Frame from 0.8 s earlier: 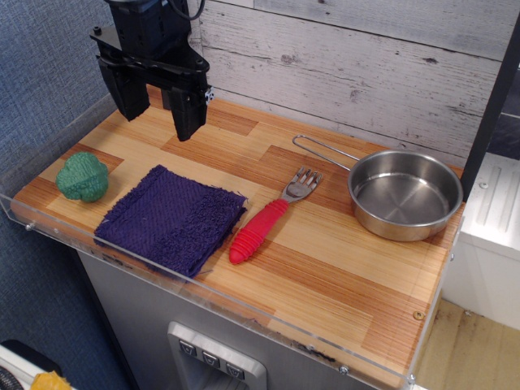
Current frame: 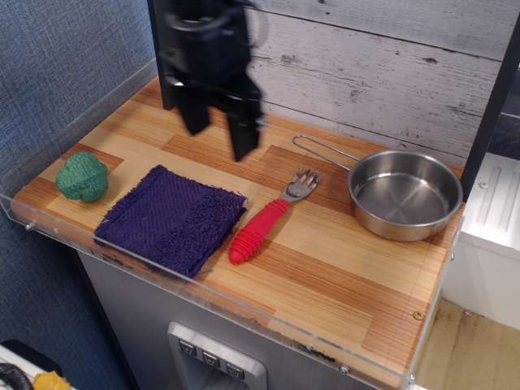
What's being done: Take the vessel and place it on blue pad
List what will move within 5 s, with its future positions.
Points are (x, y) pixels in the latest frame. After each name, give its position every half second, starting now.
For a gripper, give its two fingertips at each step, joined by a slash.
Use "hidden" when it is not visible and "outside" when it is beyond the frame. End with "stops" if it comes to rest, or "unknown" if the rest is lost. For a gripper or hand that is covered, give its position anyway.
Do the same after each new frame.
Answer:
steel pan with wire handle: (401, 193) (401, 193) (401, 193) (401, 193) (402, 193) (402, 194) (402, 194) (401, 195) (401, 196) (399, 201) (396, 209)
black robot gripper: (196, 132)/(240, 159) (297, 164)/(343, 196) (357, 195)/(415, 225) (362, 204)/(421, 231) (361, 210)/(421, 236) (353, 212)/(413, 240) (344, 214)/(405, 244) (330, 209)/(389, 232) (315, 204)/(374, 220) (319, 204)/(360, 213) (334, 206)/(345, 209)

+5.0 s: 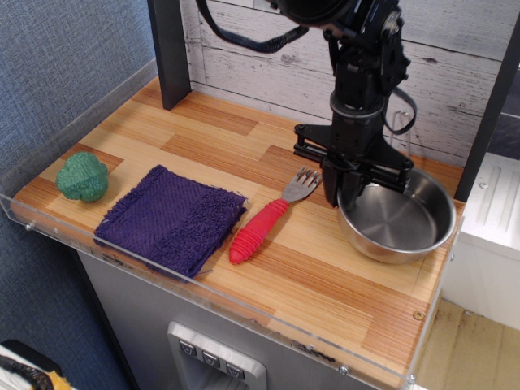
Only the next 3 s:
steel pan with wire handle: (396, 209) (370, 177) (223, 175) (144, 187) (158, 193) (171, 200) (180, 204)
black robot gripper: (334, 206)/(345, 209) (304, 169)/(316, 176) (167, 171)/(178, 177) (87, 184)/(100, 191) (93, 176)/(117, 185) (99, 167)/(134, 180) (102, 163)/(144, 176)

